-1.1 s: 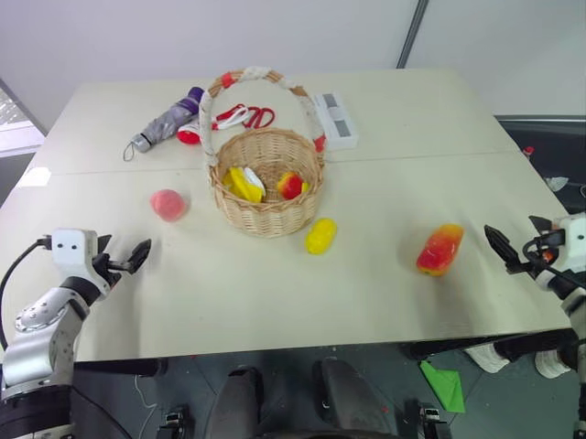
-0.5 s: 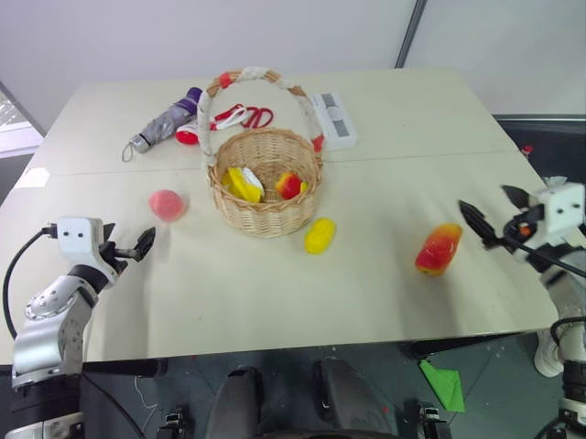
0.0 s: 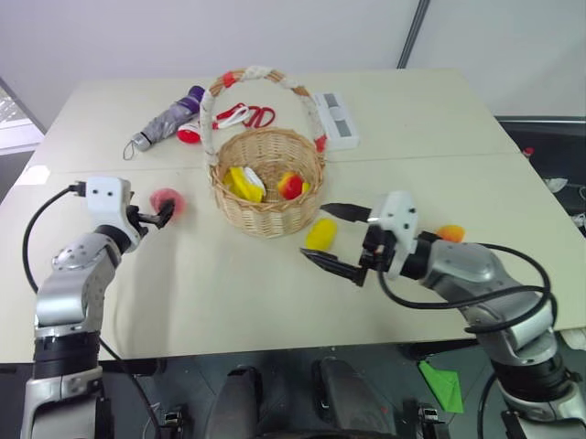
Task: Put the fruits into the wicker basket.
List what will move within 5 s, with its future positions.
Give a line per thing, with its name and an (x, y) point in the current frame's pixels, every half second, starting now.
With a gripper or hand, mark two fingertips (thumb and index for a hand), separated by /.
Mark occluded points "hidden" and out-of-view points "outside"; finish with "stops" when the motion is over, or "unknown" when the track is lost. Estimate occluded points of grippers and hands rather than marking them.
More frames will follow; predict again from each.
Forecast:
pink peach: (168, 205) (165, 203) (176, 186) (269, 162) (281, 190) (275, 190) (274, 191) (272, 191) (282, 192) (284, 192) (278, 192)
small yellow mango: (320, 236) (320, 236) (320, 236) (320, 236) (319, 236) (321, 235) (315, 207) (290, 155) (282, 166) (274, 170) (268, 171)
left gripper: (134, 192)/(173, 198) (147, 190)/(184, 201) (160, 180)/(192, 192) (248, 147)/(283, 169) (256, 155)/(283, 190) (239, 177)/(263, 213) (222, 181)/(249, 215) (217, 185)/(244, 216) (256, 189)/(280, 226) (308, 202)/(329, 247) (324, 214)/(340, 259)
right gripper: (299, 249)/(320, 207) (276, 252)/(296, 210) (277, 246)/(299, 204) (300, 234)/(324, 202) (311, 227)/(336, 216) (310, 226)/(325, 228) (305, 199)/(317, 198) (294, 155)/(311, 144) (367, 180)/(398, 172) (421, 219)/(452, 219) (427, 240)/(440, 244)

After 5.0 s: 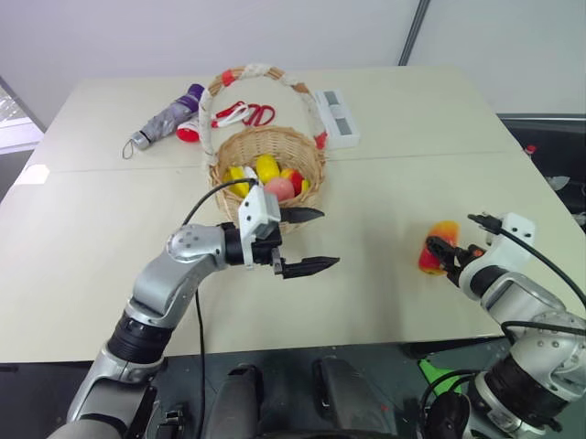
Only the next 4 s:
pink peach: (278, 192) (277, 192) (280, 192) (279, 192) (278, 192) (342, 180) (413, 171) (426, 176) (420, 176)
small yellow mango: (268, 171) (267, 171) (272, 169) (271, 169) (271, 169) (341, 158) (421, 152) (436, 159) (431, 159)
red-orange mango: (439, 247) (376, 195) (289, 164) (261, 161) (253, 168) (324, 153) (404, 142) (419, 147) (414, 147)
wicker basket: (266, 167) (266, 167) (269, 167) (269, 167) (268, 167) (342, 152) (424, 142) (439, 148) (433, 148)
bagged golden bun: hidden hidden hidden hidden hidden hidden hidden (565, 125) (548, 121)
left gripper: (324, 214)/(340, 259) (260, 184)/(282, 219) (238, 188)/(264, 221) (237, 184)/(265, 217) (242, 178)/(270, 210) (247, 176)/(276, 207) (257, 176)/(284, 206) (237, 187)/(265, 213) (202, 205)/(233, 225)
right gripper: (427, 240)/(440, 244) (366, 201)/(385, 186) (279, 171)/(298, 156) (280, 160)/(309, 138) (313, 151)/(341, 138) (383, 148)/(396, 139) (464, 152)/(476, 144) (441, 180)/(464, 170) (384, 219)/(415, 199)
human hand: outside outside outside outside outside outside outside (571, 106)/(561, 106) (556, 101)/(545, 102)

